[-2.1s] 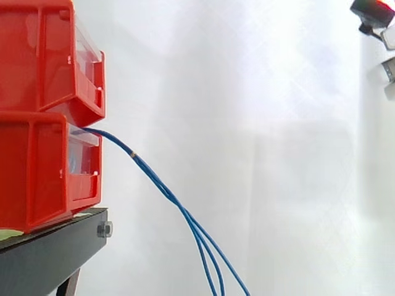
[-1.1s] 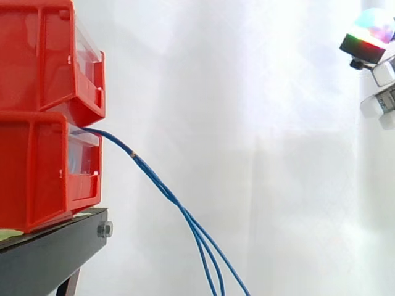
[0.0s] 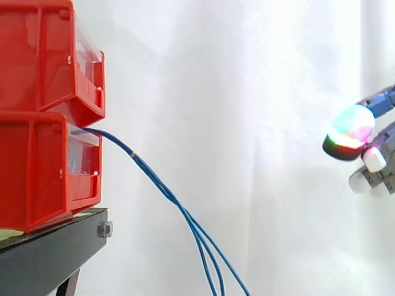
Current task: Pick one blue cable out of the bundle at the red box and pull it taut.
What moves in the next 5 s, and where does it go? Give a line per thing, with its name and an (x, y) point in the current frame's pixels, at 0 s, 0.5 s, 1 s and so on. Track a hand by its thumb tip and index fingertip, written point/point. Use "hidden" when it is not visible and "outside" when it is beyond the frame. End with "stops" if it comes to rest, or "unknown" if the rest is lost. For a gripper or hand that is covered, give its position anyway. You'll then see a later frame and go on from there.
five-fingered robot hand: (394, 68)/(332, 139) (388, 80)/(318, 149) (357, 148)/(302, 195) (332, 153)/(284, 193) (297, 169)/(248, 212) (252, 187)/(198, 241) (235, 185)/(173, 250) (224, 178)/(156, 251) (202, 175)/(146, 243) (184, 171)/(135, 238) (166, 168)/(125, 233)

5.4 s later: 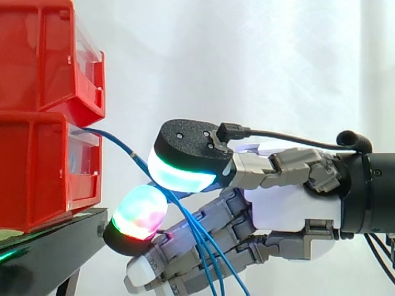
blue cable bundle: (184, 211) (193, 205) (202, 200) (206, 200) (213, 195) (210, 196) (208, 197) (210, 197) (235, 186) (256, 162) (256, 162)
five-fingered robot hand: (152, 165)/(117, 229) (145, 150)/(114, 208) (138, 136)/(112, 186) (133, 141)/(111, 184) (133, 118)/(109, 176) (132, 128)/(112, 176) (133, 130)/(114, 178) (139, 132)/(121, 182) (159, 125)/(145, 177) (167, 107)/(157, 155) (178, 116)/(169, 159)

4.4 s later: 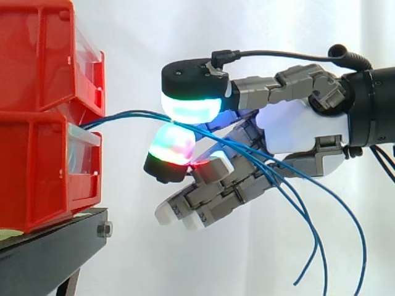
blue cable bundle: (256, 163) (257, 158) (255, 175) (250, 165) (254, 160) (255, 160) (255, 159) (255, 158) (256, 158) stops
five-fingered robot hand: (165, 105)/(154, 155) (178, 112)/(168, 155) (181, 133)/(172, 174) (169, 116)/(160, 162) (172, 105)/(159, 158) (169, 105)/(160, 157) (167, 106)/(161, 156) (167, 94)/(161, 155) (168, 91)/(160, 154) (168, 103)/(160, 153) (169, 108)/(161, 152)

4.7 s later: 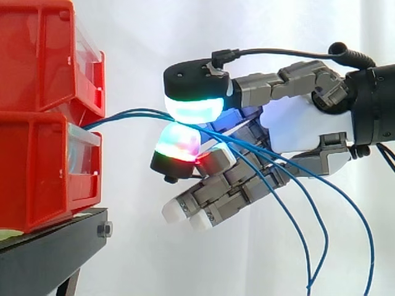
blue cable bundle: (258, 158) (260, 157) (262, 155) (264, 154) (266, 152) (267, 151) (266, 151) (267, 152) (269, 152) (267, 152) (271, 152)
five-fingered robot hand: (168, 107)/(160, 153) (170, 108)/(162, 152) (172, 109)/(165, 150) (174, 108)/(168, 149) (176, 106)/(170, 148) (177, 105)/(172, 147) (176, 98)/(172, 147) (175, 92)/(173, 147) (173, 95)/(173, 147) (173, 80)/(172, 147) (174, 102)/(172, 147)

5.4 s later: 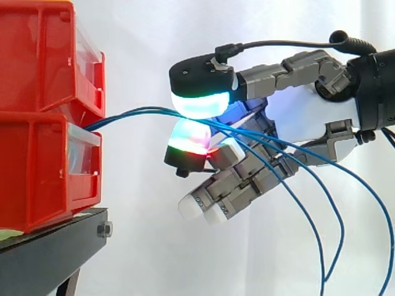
blue cable bundle: (271, 153) (266, 153) (264, 154) stops
five-fingered robot hand: (174, 104)/(173, 147) (175, 105)/(173, 148) (178, 103)/(174, 149) (177, 96)/(173, 147) (177, 99)/(173, 147) (177, 103)/(173, 147) (176, 106)/(173, 147) (182, 104)/(173, 147) (177, 104)/(173, 147) (177, 108)/(173, 148) (180, 106)/(173, 148)

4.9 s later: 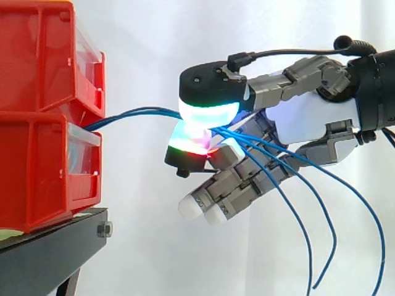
five-fingered robot hand: (181, 111)/(173, 148) (176, 96)/(172, 147) (177, 103)/(173, 148) (178, 109)/(173, 148) (178, 110)/(173, 148) (178, 110)/(173, 148) (177, 107)/(173, 147) (175, 103)/(173, 146) (175, 102)/(172, 145) (176, 104)/(171, 144) (177, 105)/(170, 143)

